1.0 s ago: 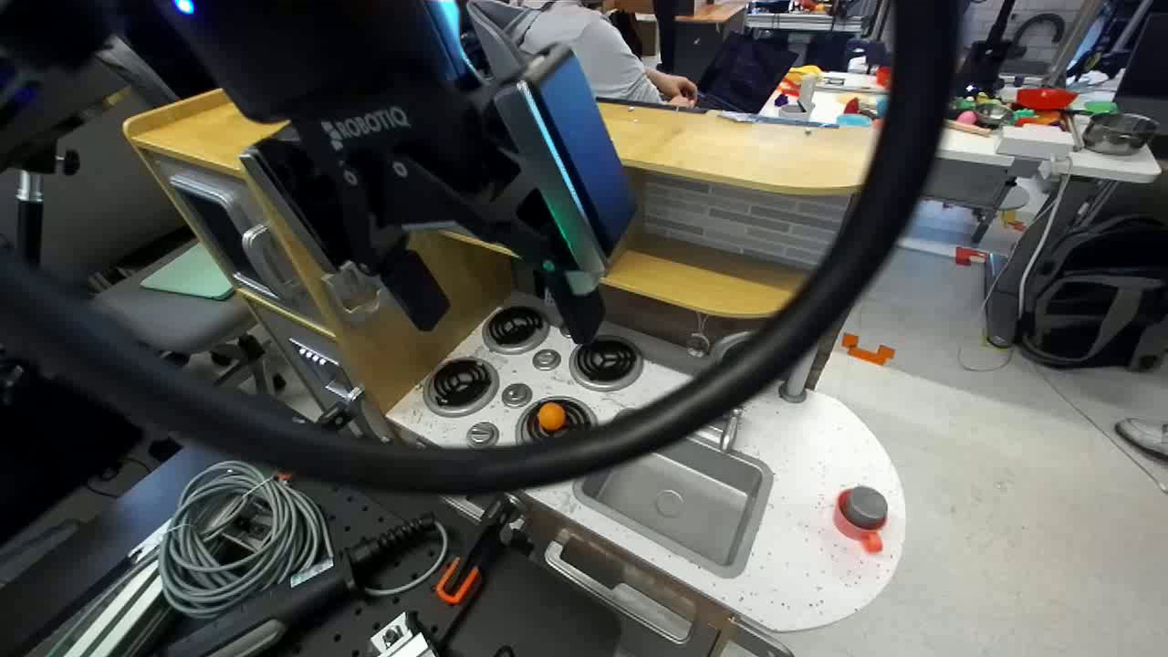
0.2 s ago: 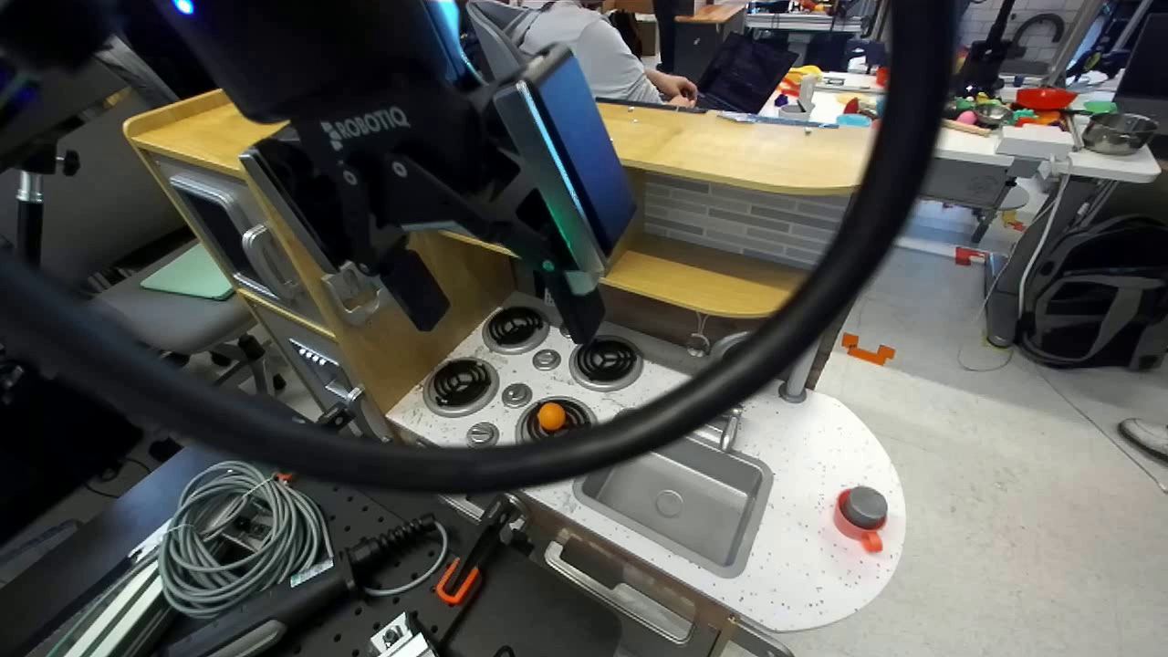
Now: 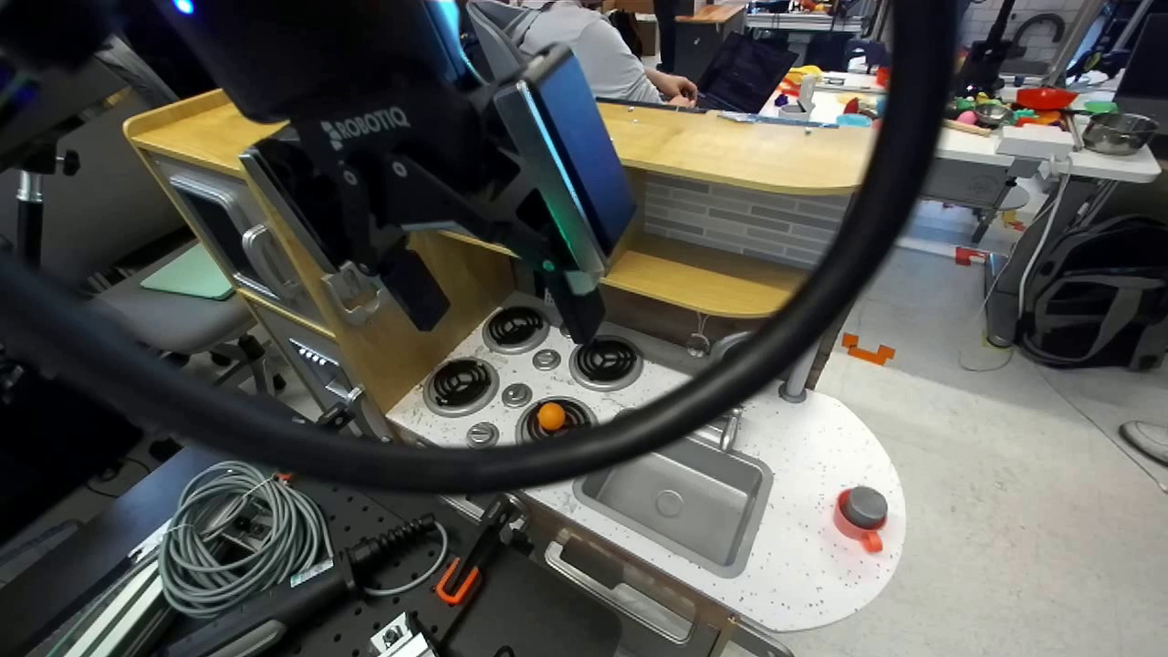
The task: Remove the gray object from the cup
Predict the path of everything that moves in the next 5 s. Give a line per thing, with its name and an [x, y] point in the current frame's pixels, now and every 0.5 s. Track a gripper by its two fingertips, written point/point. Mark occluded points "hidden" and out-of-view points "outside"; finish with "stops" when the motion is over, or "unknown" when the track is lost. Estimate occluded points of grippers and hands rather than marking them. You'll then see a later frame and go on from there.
gripper: [593, 328]/[447, 321] [623, 347]/[481, 333] [716, 470]/[598, 435] [743, 555]/[645, 512] [835, 629]/[744, 574] [895, 652]/[809, 595] [922, 592]/[839, 544] [932, 555]/[850, 513] [911, 531]/[835, 492] [892, 520]/[840, 494] [885, 517]/[848, 498]

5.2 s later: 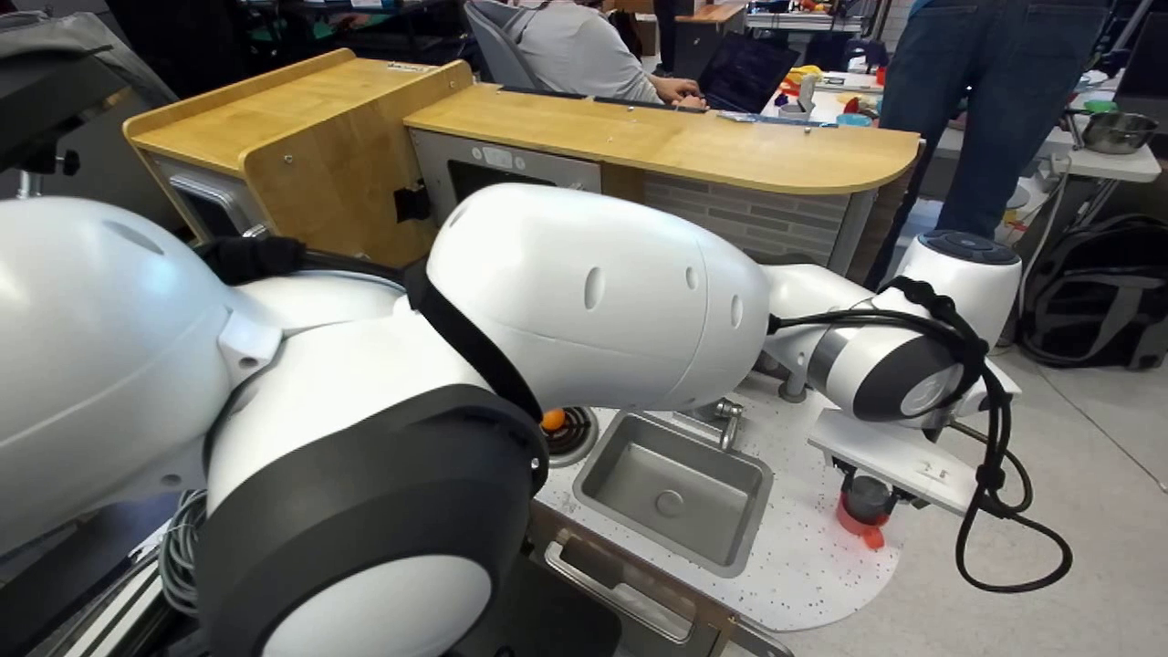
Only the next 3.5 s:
gray cylinder: [867, 500] [834, 476] [836, 495] [836, 518] [830, 531] stops
red-orange cup: [860, 516] [837, 499] [834, 494] [835, 496] [840, 508] [838, 512] [836, 504] [836, 495]
gripper: [889, 509]/[851, 491] [862, 481]/[825, 462] [866, 486]/[828, 465] [868, 527]/[830, 506] [856, 541]/[820, 520] [867, 550]/[807, 518] [909, 547]/[825, 506] [969, 486]/[867, 454]

